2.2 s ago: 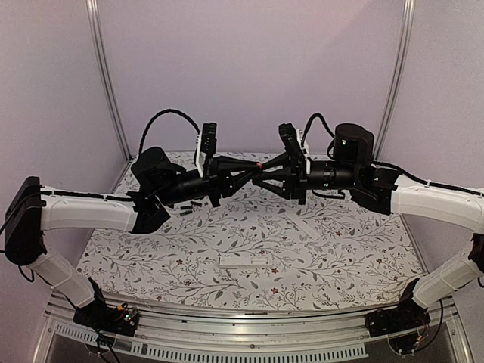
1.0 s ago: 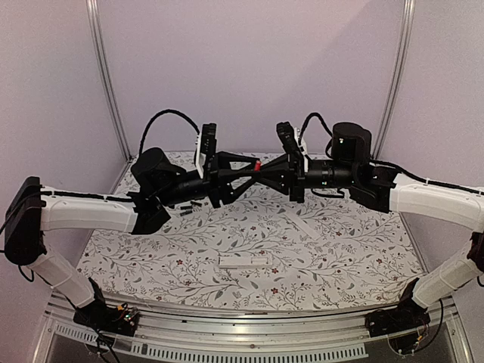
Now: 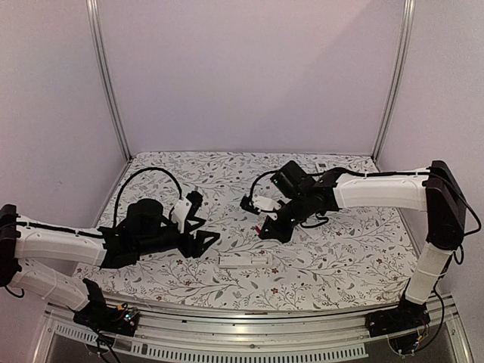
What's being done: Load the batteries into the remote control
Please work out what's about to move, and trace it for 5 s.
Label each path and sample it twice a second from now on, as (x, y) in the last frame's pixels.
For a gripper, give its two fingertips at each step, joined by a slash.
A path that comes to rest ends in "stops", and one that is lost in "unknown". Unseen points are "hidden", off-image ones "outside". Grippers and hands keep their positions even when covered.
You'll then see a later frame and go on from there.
red battery: (259, 231) (259, 239) (259, 248) (259, 256) (259, 257) (259, 257) hidden (260, 256) stops
robot's left gripper: (205, 223)/(220, 236) (201, 226)/(216, 238) (197, 222)/(211, 232) (196, 220)/(211, 231) (194, 221)/(208, 231) (192, 220)/(206, 230) (191, 220)/(206, 230) (189, 215)/(204, 225) (176, 168)/(195, 168) (202, 166)/(211, 181) (201, 189)/(202, 203)
robot's right gripper: (260, 238)/(261, 236) (259, 253)/(259, 252) (263, 258)/(263, 256) (262, 258)/(263, 252) (255, 258)/(256, 252) (251, 256)/(251, 254) (255, 260)/(255, 258) (248, 246)/(248, 243) (264, 191)/(271, 183) (272, 202)/(281, 192) (277, 201)/(286, 191)

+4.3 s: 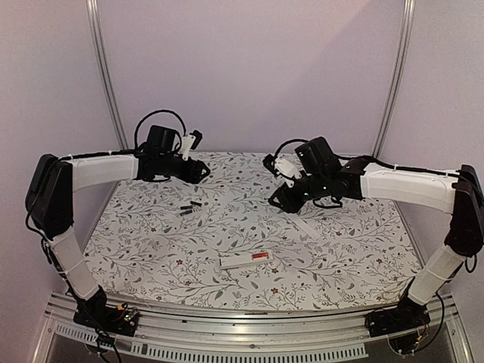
black battery: (196, 203) (196, 203) (196, 203) (196, 203) (196, 203) (195, 199) (192, 197) (190, 192) (201, 176) (229, 186) (249, 216)
robot's left gripper: (194, 167)/(209, 173) (205, 174)/(208, 189) (201, 192)/(201, 206) (199, 197)/(199, 206) (200, 197)/(200, 204) (198, 194)/(199, 200) (191, 192)/(194, 198) (190, 194)/(190, 195) (192, 164)/(192, 164) (227, 174)/(227, 175) (247, 223)/(247, 224)
robot's right gripper: (269, 202)/(278, 193) (276, 200)/(285, 190) (277, 202)/(286, 192) (276, 204)/(285, 193) (276, 204)/(285, 193) (276, 204)/(285, 193) (276, 204)/(285, 193) (276, 204)/(285, 193) (278, 200)/(287, 190) (285, 181)/(296, 172) (293, 188)/(303, 179)

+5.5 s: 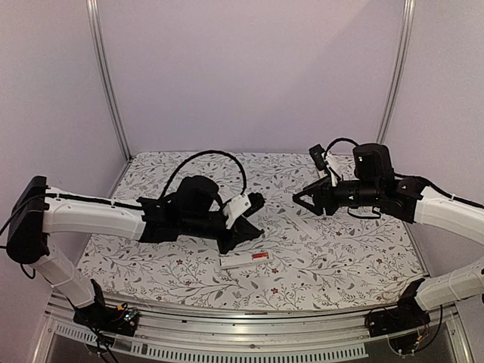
black battery: (259, 232) (264, 241) (259, 252) hidden hidden hidden hidden hidden hidden (259, 255) (259, 255)
robot's left gripper: (259, 234)/(259, 235) (264, 244)/(265, 245) (265, 249)/(265, 250) (259, 259)/(259, 259) (258, 256)/(258, 257) (259, 253)/(260, 254) (262, 255)/(263, 257) (261, 255)/(263, 262) (252, 243)/(258, 256) (223, 254)/(231, 269) (227, 249)/(236, 265)
robot's right gripper: (294, 198)/(303, 191) (290, 207)/(299, 201) (287, 214)/(296, 209) (286, 218)/(296, 213) (287, 218)/(296, 213) (287, 220)/(297, 215) (288, 221)/(297, 216) (289, 221)/(298, 216) (286, 226)/(291, 225) (269, 250)/(273, 249) (265, 247)/(268, 247)

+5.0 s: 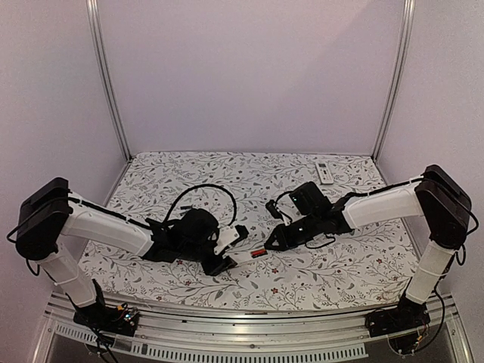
robot's left gripper: (227, 249)/(235, 265) (231, 254)/(238, 269) (233, 259)/(238, 272) (235, 261)/(239, 270) (238, 262)/(242, 270) stops
robot's right gripper: (265, 247)/(268, 246) (265, 250)/(267, 249) (264, 251)/(266, 251) (262, 250)/(263, 250) (257, 251)/(258, 250) (259, 240)/(262, 238) (266, 245)/(269, 244) (268, 251)/(271, 250) (269, 254)/(270, 254) (268, 253)/(271, 252) (270, 251)/(275, 249)

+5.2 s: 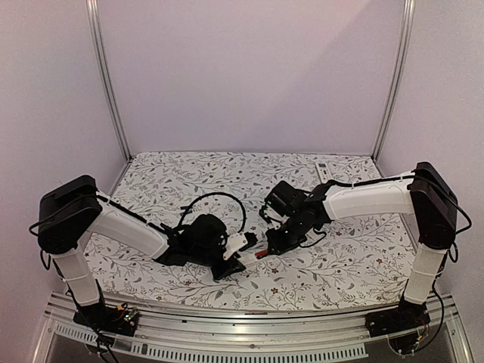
robot's right gripper: (270, 252)/(275, 250) (268, 249)/(270, 249) (267, 253)/(268, 252) (267, 256)/(268, 256) (268, 248)/(269, 248) (269, 246)/(273, 245) (269, 247)/(271, 247) (268, 250)/(269, 250) (267, 250)/(268, 250) (266, 250)/(269, 250) (270, 252)/(272, 252)

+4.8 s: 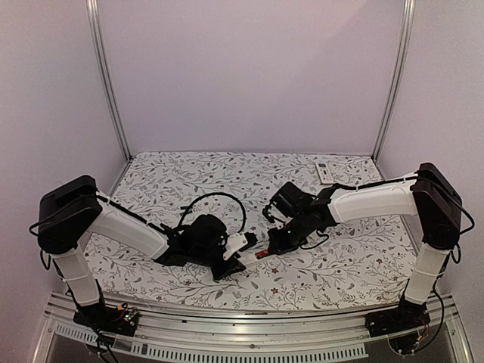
robot's left gripper: (240, 261)/(244, 269) (240, 261)/(244, 269) (240, 261)/(244, 269) (240, 261)/(244, 269) (242, 259)/(247, 270) (260, 248)/(264, 255) stops
robot's right gripper: (269, 252)/(273, 251) (269, 252)/(271, 252) (269, 253)/(270, 253) (269, 252)/(270, 252) (269, 251)/(270, 251) (269, 251)/(270, 251) (268, 251)/(269, 251) (268, 252)/(270, 251) (275, 245)/(276, 245) (267, 242)/(267, 242) (267, 248)/(268, 248)

